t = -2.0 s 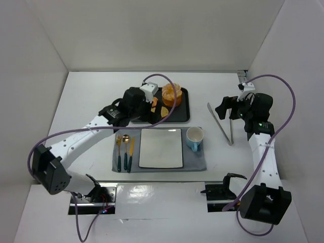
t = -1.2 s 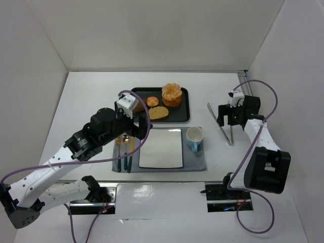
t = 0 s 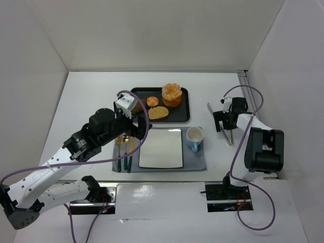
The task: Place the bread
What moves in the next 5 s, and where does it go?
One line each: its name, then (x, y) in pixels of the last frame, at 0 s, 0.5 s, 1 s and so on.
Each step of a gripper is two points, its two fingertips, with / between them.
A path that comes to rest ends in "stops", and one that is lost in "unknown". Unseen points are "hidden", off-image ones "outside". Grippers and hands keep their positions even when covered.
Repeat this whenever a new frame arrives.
metal tongs: (224, 123) (224, 123) (225, 123) (224, 107) (210, 94) (179, 101) (164, 106) (160, 106) hidden hidden hidden
robot's left gripper: (136, 115)/(152, 125) (137, 115)/(152, 125) (137, 115)/(152, 124) (135, 115)/(151, 124) (131, 113)/(148, 121) (119, 111)/(137, 116) (109, 108)/(129, 111) (108, 107)/(128, 110) stops
robot's right gripper: (217, 129)/(232, 126) (217, 130)/(231, 128) (222, 129)/(226, 128) (223, 113)/(228, 112) (217, 97)/(224, 94) (177, 111)/(181, 105) (167, 109)/(170, 101) (163, 109)/(164, 101) (161, 108)/(161, 99) (162, 111)/(161, 101) (162, 111)/(161, 101)

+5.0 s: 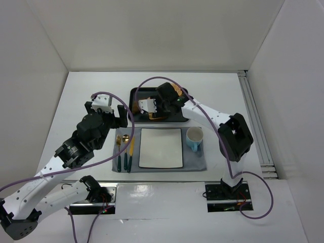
metal tongs: hidden hidden hidden hidden hidden hidden (157, 106) (162, 118) (177, 142) (178, 146) (178, 146)
dark brown croissant: (139, 106) (138, 106) (137, 105) (137, 104) (136, 103) (136, 103) (136, 104) (140, 117) (155, 144) (158, 149) (158, 150)
robot's right gripper: (162, 111)/(161, 101) (161, 109)/(160, 99) (160, 107)/(159, 98) (160, 107)/(159, 98) (159, 106)/(159, 99) (159, 107)/(159, 100) (161, 107)/(161, 99) (173, 120)/(174, 112) (188, 144)/(187, 136) (188, 148)/(188, 140) (188, 148)/(188, 140)

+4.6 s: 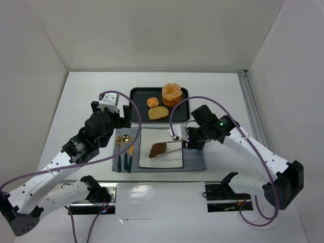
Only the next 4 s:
metal tongs: (178, 146) (178, 146) (178, 145) (179, 141) (184, 131) (214, 104) (227, 120) (226, 124) (226, 124)
robot's right gripper: (188, 148)/(187, 140) (188, 149)/(188, 140) (189, 149)/(188, 139) (188, 146)/(187, 136) (189, 138)/(190, 127) (224, 108)/(232, 104) (224, 124)/(233, 123) (222, 130)/(234, 128) (228, 113)/(244, 111)

